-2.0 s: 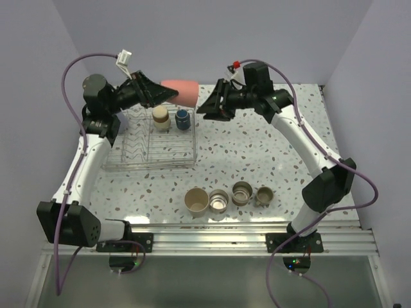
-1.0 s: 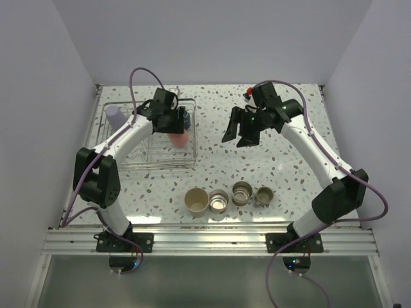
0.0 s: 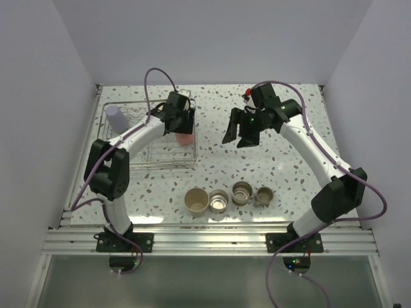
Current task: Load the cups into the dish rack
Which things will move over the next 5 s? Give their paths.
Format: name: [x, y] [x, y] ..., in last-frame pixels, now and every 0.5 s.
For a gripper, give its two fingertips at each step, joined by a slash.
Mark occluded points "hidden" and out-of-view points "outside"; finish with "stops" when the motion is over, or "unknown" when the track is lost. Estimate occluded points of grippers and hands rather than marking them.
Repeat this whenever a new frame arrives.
tall beige cup: [196, 202] [196, 202] [196, 202] [196, 202] [196, 202] [194, 201] [195, 152] [181, 120] [176, 107] [176, 106] [178, 110]
robot's left gripper: [175, 128]/[190, 130] [174, 126]/[193, 129] [166, 115]/[187, 117] [150, 141]/[171, 141] [146, 147]/[167, 145] [147, 147]/[168, 145] [142, 138]/[165, 136] [162, 114]/[172, 109] [170, 108]/[171, 111] [170, 109]/[168, 112] [170, 112]/[168, 115]
robot's right gripper: [224, 142]/[237, 146] [223, 143]/[237, 146] [212, 158]/[226, 157] [205, 188]/[217, 184] [201, 198]/[210, 193] [205, 196]/[206, 196] [206, 154]/[206, 154] [198, 125]/[198, 125] [191, 114]/[192, 115] stops

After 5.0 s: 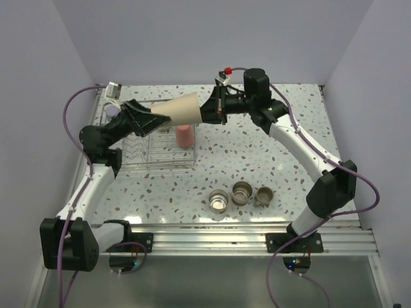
tall beige cup: [178, 110] [173, 101] [165, 120] [159, 126] [160, 130] stops
robot's left gripper: [170, 113]/[169, 116] [160, 103]/[168, 102] [149, 119]/[165, 118] [144, 124]/[161, 124] [148, 128]/[165, 130] [152, 130]/[168, 131] [149, 129]/[169, 131] [140, 114]/[164, 114] [126, 126]/[151, 122] [119, 141]/[144, 136] [119, 143]/[145, 138]
robot's right gripper: [192, 118]/[192, 119] [205, 124]/[216, 133] [216, 136]/[230, 142] [217, 139]/[231, 144] [218, 137]/[232, 141] [219, 136]/[234, 140] [220, 135]/[235, 139] [213, 161]/[229, 158] [204, 203]/[219, 196] [202, 205]/[214, 199] [208, 203]/[209, 203]

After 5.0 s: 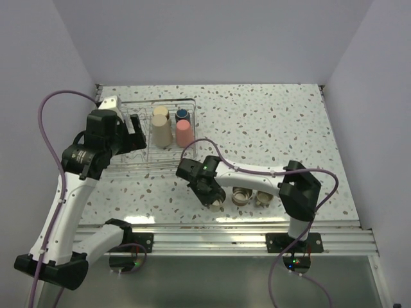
cream steel-lined cup with brown patch: [216, 200] [182, 151] [172, 120] [171, 118] [179, 115] [178, 115] [176, 111] [167, 104] [123, 115] [109, 138] [111, 139]
robot's left gripper: [119, 143]/[144, 138] [135, 130]/[158, 128] [162, 113]/[172, 119] [164, 109]/[167, 118] [165, 108]/[167, 116] [166, 106]/[169, 113] [167, 105]/[169, 111] [156, 89]/[165, 90] [100, 113]/[118, 107] [93, 135]/[110, 128] [99, 136]/[115, 130]
robot's right gripper: [209, 204]/[209, 204] [183, 144]/[184, 144] [174, 121]/[174, 121] [179, 117]/[179, 118] [187, 113]/[187, 113] [182, 114]/[182, 114] [180, 112]/[180, 113] [180, 111]/[190, 115] [187, 118]/[201, 120] [188, 121]/[202, 122] [189, 118]/[205, 117]

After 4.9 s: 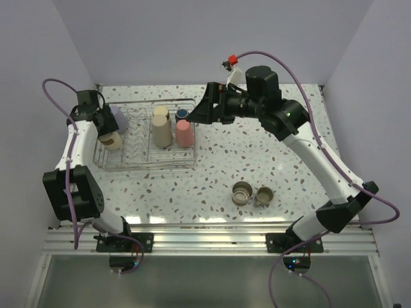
white steel-lined cup with brown band: [241, 193] [241, 193] [241, 193] [241, 193] [241, 193] [241, 193] [241, 193] [239, 190] [226, 167] [206, 112] [193, 91]
robot's left gripper: [98, 136]/[114, 130] [103, 136]/[118, 130] [102, 134]/[117, 129] [103, 130]/[120, 123] [97, 113]/[116, 104] [137, 130]/[155, 124] [141, 134]/[158, 129] [140, 136]/[157, 131] [145, 136]/[162, 131] [167, 107]/[173, 104] [177, 98]/[171, 95]
robot's right gripper: [188, 118]/[204, 117] [190, 118]/[208, 117] [192, 117]/[210, 117] [197, 124]/[216, 123] [222, 163]/[243, 160] [244, 187]/[261, 186] [238, 184]/[253, 184] [242, 192]/[248, 192] [234, 170]/[235, 170] [213, 110]/[213, 110] [199, 99]/[200, 100]

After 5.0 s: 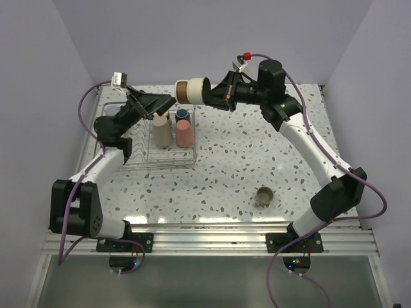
white steel-lined cup with brown band: [193, 91] [190, 87] [186, 96] [184, 99] [182, 101] [184, 101] [173, 96] [175, 124] [179, 144] [181, 151] [181, 152]
robot's left gripper: [176, 98]/[171, 95] [181, 97]/[173, 92] [182, 92]/[171, 85] [183, 96]/[174, 92] [181, 98]/[175, 96] [177, 93]/[178, 97] [162, 87]/[173, 88] [169, 118]/[184, 120] [173, 136]/[189, 140] [173, 146]/[189, 149] [172, 142]/[188, 145]
robot's right gripper: [200, 100]/[200, 100] [197, 97]/[197, 97] [192, 105]/[193, 106] [192, 107]/[192, 107] [191, 108]/[191, 108] [190, 100]/[196, 111] [208, 112]/[220, 122] [213, 122]/[226, 130] [215, 124]/[228, 133] stops

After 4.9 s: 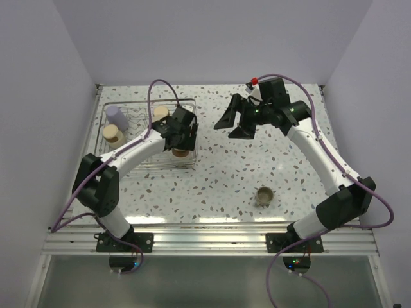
small grey-brown mug: [264, 196] [264, 196] [264, 196] [264, 196] [264, 196] [264, 196] [264, 196] [264, 196] [262, 195] [237, 149] [217, 116]
robot's left gripper: [174, 143]/[190, 146] [171, 145]/[187, 147] [173, 146]/[189, 147] [176, 147]/[194, 148] [171, 140]/[193, 142] [207, 144]/[228, 154] [242, 183]/[257, 197] [251, 186]/[262, 194] [257, 190]/[257, 190] [231, 156]/[231, 156] [204, 114]/[204, 114]
robot's right gripper: [216, 127]/[229, 135] [216, 127]/[229, 135] [216, 128]/[229, 136] [216, 127]/[229, 135] [217, 129]/[230, 136] [248, 127]/[269, 133] [284, 133]/[309, 142] [286, 141]/[311, 150] [285, 143]/[310, 152] [256, 134]/[274, 138] [225, 114]/[231, 120]

